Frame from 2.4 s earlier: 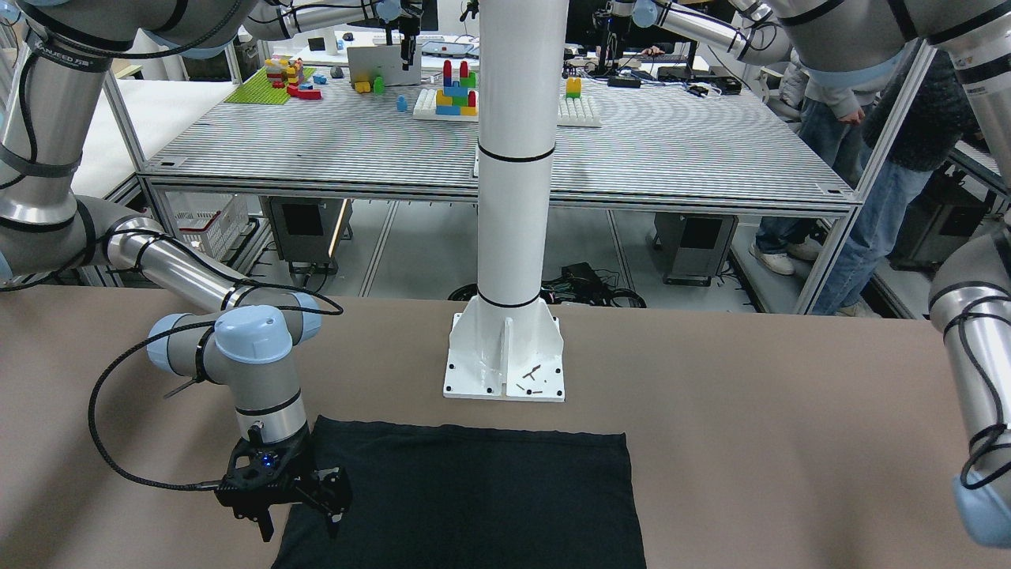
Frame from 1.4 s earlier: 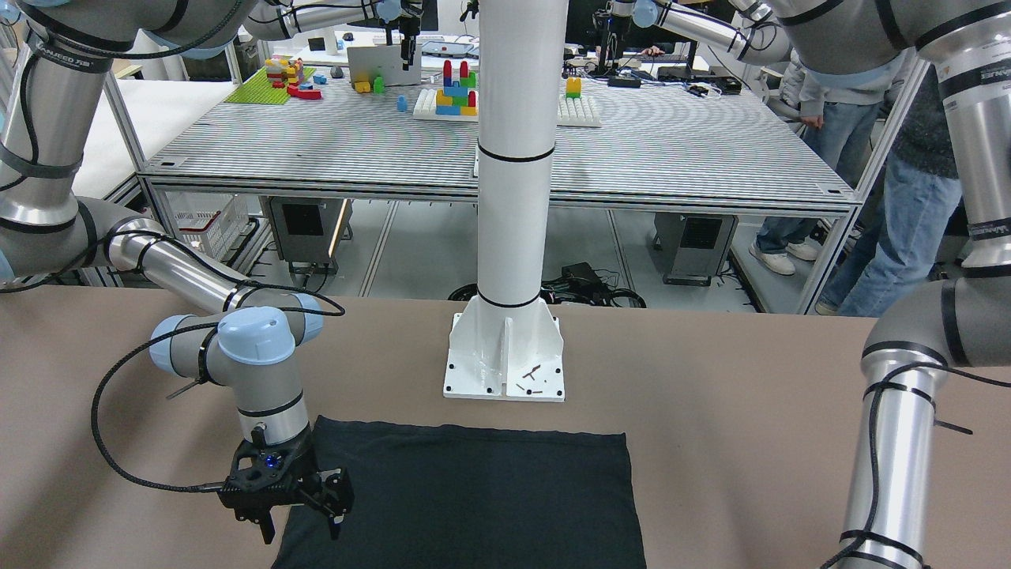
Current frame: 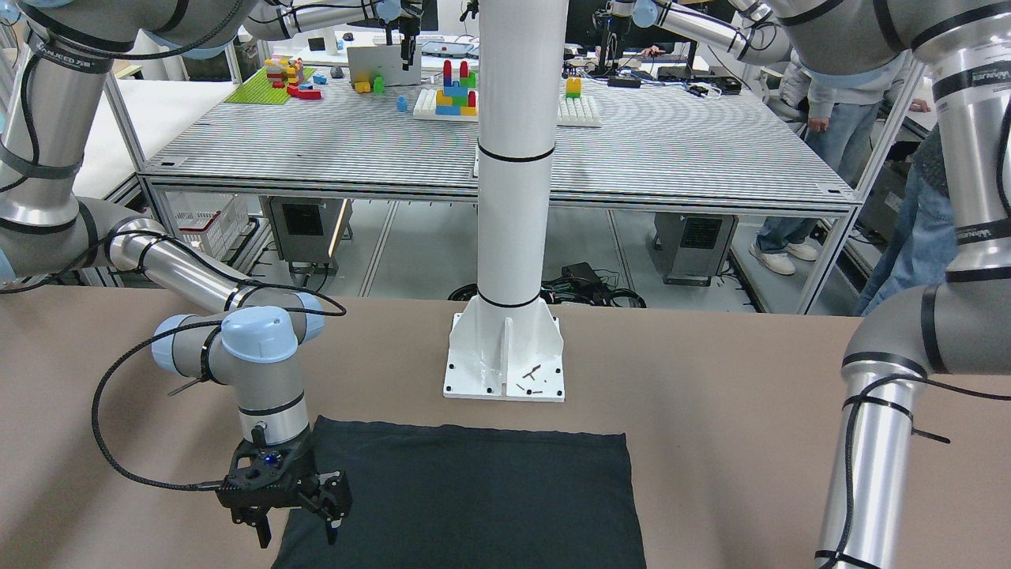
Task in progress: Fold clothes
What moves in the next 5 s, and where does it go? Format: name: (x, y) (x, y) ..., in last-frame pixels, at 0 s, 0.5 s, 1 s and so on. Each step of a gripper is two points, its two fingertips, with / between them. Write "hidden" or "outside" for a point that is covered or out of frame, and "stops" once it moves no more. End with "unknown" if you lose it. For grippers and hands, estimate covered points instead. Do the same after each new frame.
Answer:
left gripper: (264, 547)/(332, 544) (266, 546)/(334, 543) (269, 545)/(337, 542) (270, 544)/(337, 541) (272, 544)/(338, 541) (272, 544)/(338, 541) (272, 545)/(338, 542) (271, 545)/(337, 542) (271, 545)/(337, 542) (275, 545)/(341, 542) (290, 508)/(345, 511)

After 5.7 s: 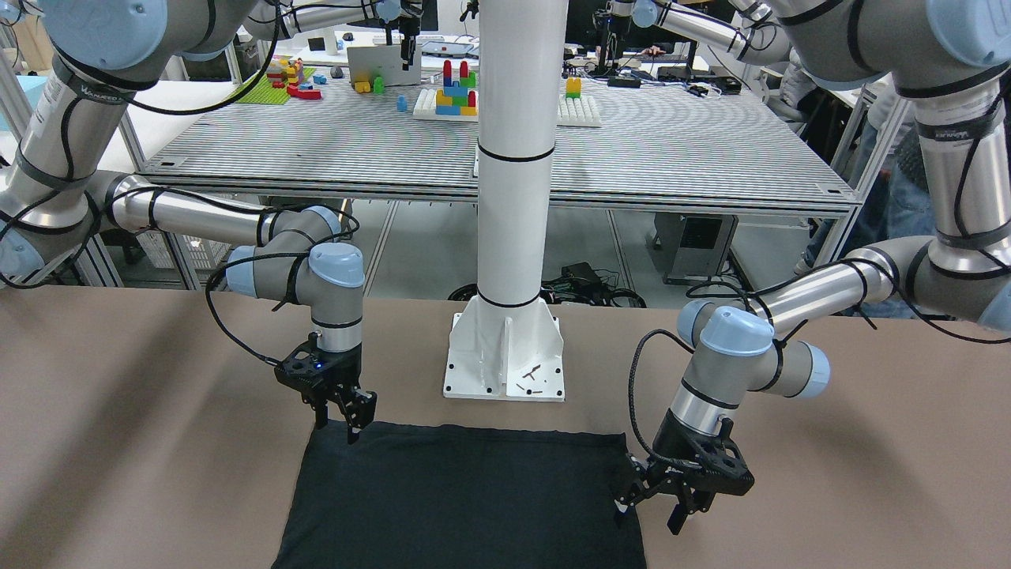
left gripper: (321, 427)/(351, 443) (315, 421)/(339, 428) (313, 416)/(331, 418) stops
right gripper: (616, 517)/(673, 533) (618, 515)/(674, 532) (619, 506)/(672, 522) (617, 482)/(664, 494) (616, 460)/(656, 469) (615, 451)/(647, 457) (614, 443)/(638, 446) (613, 435)/(630, 435) (618, 433)/(630, 433) (622, 431)/(629, 431) (625, 437)/(630, 438)

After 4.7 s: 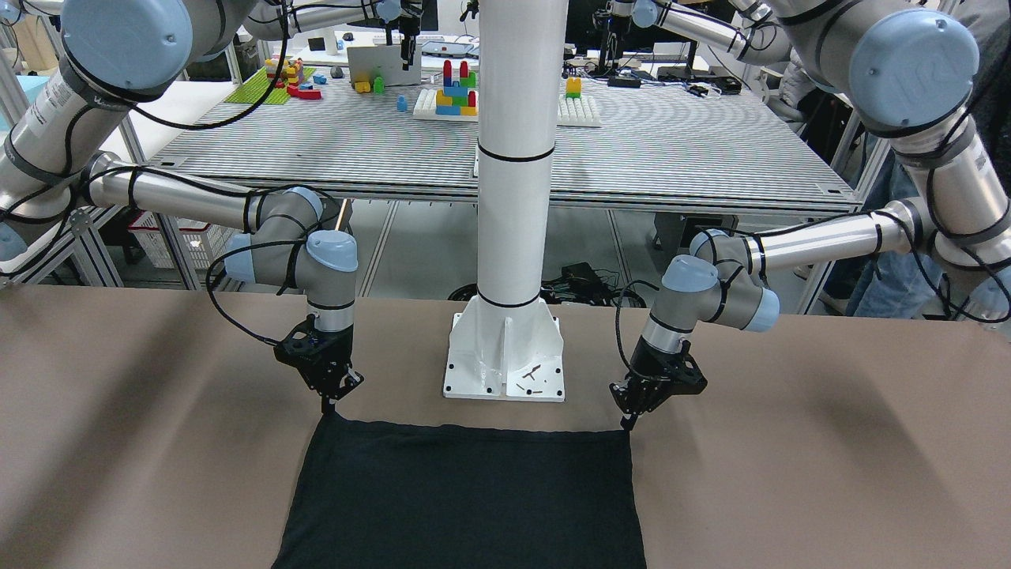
black garment: (463, 499) (461, 499) (460, 498) (451, 501) (394, 529) (338, 557) hidden hidden hidden hidden hidden
left gripper: (325, 409)/(330, 411) (325, 416)/(330, 417) (324, 423)/(330, 423) (315, 437)/(322, 437) (247, 502)/(255, 502) (179, 567)/(188, 567) outside outside outside outside outside
right gripper: (624, 430)/(629, 430) (626, 441)/(631, 441) (627, 452)/(633, 453) (629, 462)/(635, 463) outside outside outside outside outside outside outside

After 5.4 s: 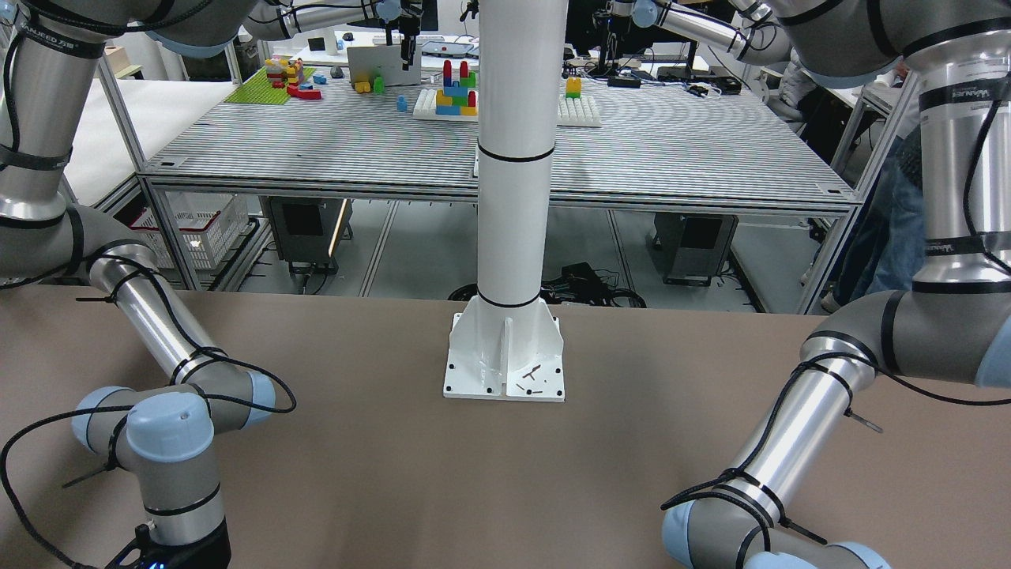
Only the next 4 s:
black garment: hidden hidden hidden hidden (313, 555) (347, 528) (384, 499) (392, 493) (392, 493)
left gripper: outside outside outside (273, 567)/(281, 567) (278, 534)/(286, 531) (325, 454)/(330, 450) (376, 371)/(378, 366) (386, 370)/(391, 361) (384, 394)/(393, 377)

